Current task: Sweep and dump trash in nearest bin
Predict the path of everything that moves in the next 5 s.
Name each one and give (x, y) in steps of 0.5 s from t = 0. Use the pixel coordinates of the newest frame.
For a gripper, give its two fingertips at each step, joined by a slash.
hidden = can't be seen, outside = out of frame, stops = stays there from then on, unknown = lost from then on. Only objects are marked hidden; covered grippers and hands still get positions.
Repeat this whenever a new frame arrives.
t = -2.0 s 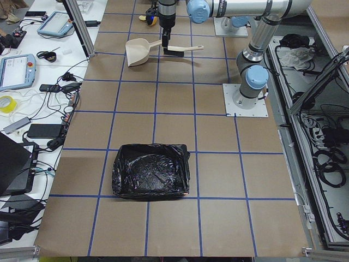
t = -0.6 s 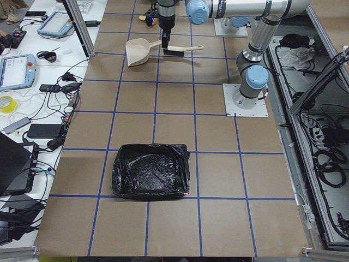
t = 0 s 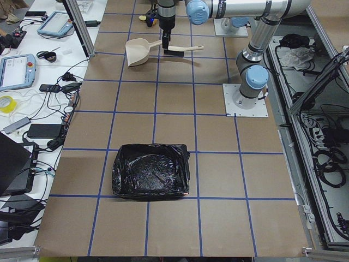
robot's left gripper: (166, 54)/(168, 43) (169, 56)/(171, 46) (173, 58)/(174, 47) (179, 49)/(180, 39) (184, 48)/(186, 38) (192, 51)/(194, 42) (195, 51)/(198, 43) (195, 55)/(197, 46) (195, 56)/(197, 49) (195, 54)/(196, 51) (193, 53)/(193, 50)
robot's right gripper: (159, 2)/outside (159, 2)/outside (158, 7)/outside (151, 19)/(150, 11) (149, 33)/(147, 26) (154, 41)/(152, 33) (159, 47)/(156, 39) (161, 49)/(158, 42) (161, 49)/(159, 44) stops

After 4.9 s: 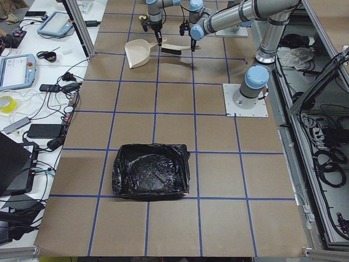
beige dustpan: (140, 52) (137, 43) (134, 29) (132, 11) hidden hidden hidden hidden (143, 2) (145, 3) (146, 5)
beige brush with black bristles: (176, 49) (176, 50) (169, 48) (159, 45) (152, 42) (144, 39) (141, 36) (143, 32) (144, 29) (145, 27) (146, 25)
robot's left gripper: (193, 52)/(193, 50) (193, 53)/(193, 51) (191, 52)/(191, 49) (179, 47)/(179, 44) (168, 46)/(168, 43) (159, 41)/(158, 38) (159, 36)/(158, 33) (160, 31)/(160, 29) (160, 28)/(160, 25) (160, 26)/(160, 24) (162, 25)/(161, 22)
robot's right gripper: (161, 48)/(160, 45) (158, 42)/(157, 39) (154, 24)/(154, 21) (153, 6)/(152, 3) outside outside outside outside outside outside outside

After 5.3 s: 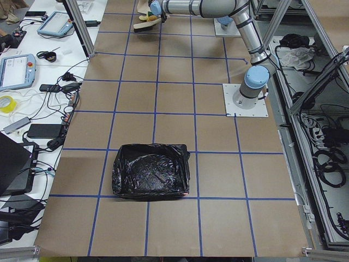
beige dustpan: (147, 6) (149, 8) (151, 9) (152, 10) (153, 10) (153, 11) (153, 11) (152, 11) stops
beige brush with black bristles: (147, 25) (147, 23) (147, 20) (147, 15) (151, 9) (151, 8) (147, 11) (140, 16) (139, 19) (138, 21) (140, 19)
round orange food item: (152, 19) (153, 18) (153, 18) (154, 17) (157, 12) (157, 12) (158, 12) hidden hidden hidden hidden
robot's left gripper: (163, 24)/(162, 21) (165, 22)/(164, 19) (163, 18)/(163, 16) (163, 15)/(162, 12) (169, 7)/(168, 4) (171, 4)/(171, 1) (161, 13)/(161, 9) (154, 23)/(154, 20) (150, 29)/(151, 26) (150, 30)/(151, 28) (154, 28)/(155, 25)

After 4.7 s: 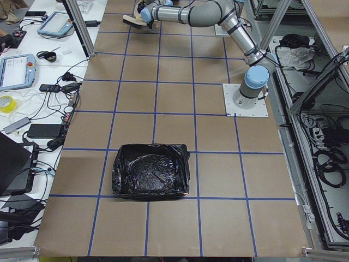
beige dustpan: (150, 10) (149, 10) (149, 10) (149, 10) (147, 8) (143, 5) (140, 2) hidden hidden hidden hidden
beige brush with black bristles: (137, 22) (143, 17) (146, 11) (149, 6) (149, 12) (147, 24) (145, 36) (155, 41) (166, 45) (174, 48) (175, 50)
pale yellow curved food scrap: (141, 18) hidden hidden (141, 13) (140, 10) (138, 6) (136, 2) hidden hidden hidden hidden
robot's left gripper: (151, 30)/(152, 27) (157, 24)/(158, 21) (162, 19)/(163, 17) (166, 12)/(167, 9) (164, 12)/(165, 9) (153, 21)/(154, 18) (160, 37)/(161, 35) (174, 44)/(174, 42) (185, 46)/(185, 44) (192, 49)/(192, 47) (193, 51)/(193, 48)

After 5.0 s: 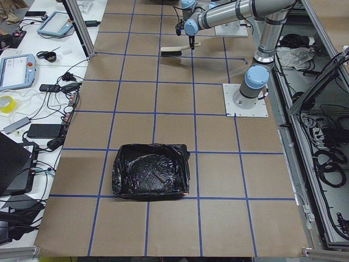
robot's left gripper: (193, 51)/(193, 48) (194, 52)/(194, 49) (193, 52)/(193, 50) (193, 51)/(193, 49) (193, 53)/(193, 49) (193, 53)/(193, 48) (184, 47)/(184, 39) (168, 43)/(167, 34) (154, 54)/(153, 44) (154, 57)/(154, 46) (159, 51)/(159, 39)

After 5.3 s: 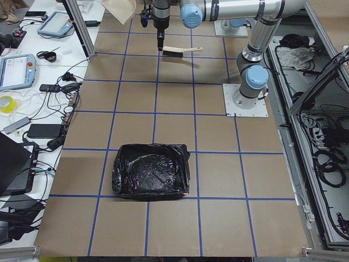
beige dustpan: (121, 7) (125, 20) (130, 32) (133, 39) (135, 43) (136, 47) (137, 48) stops
robot's right gripper: outside (146, 13)/(144, 10) (149, 28)/(150, 25) (153, 37)/(154, 35) (155, 42)/(155, 39) (155, 43)/(155, 40) (155, 44)/(155, 41) stops

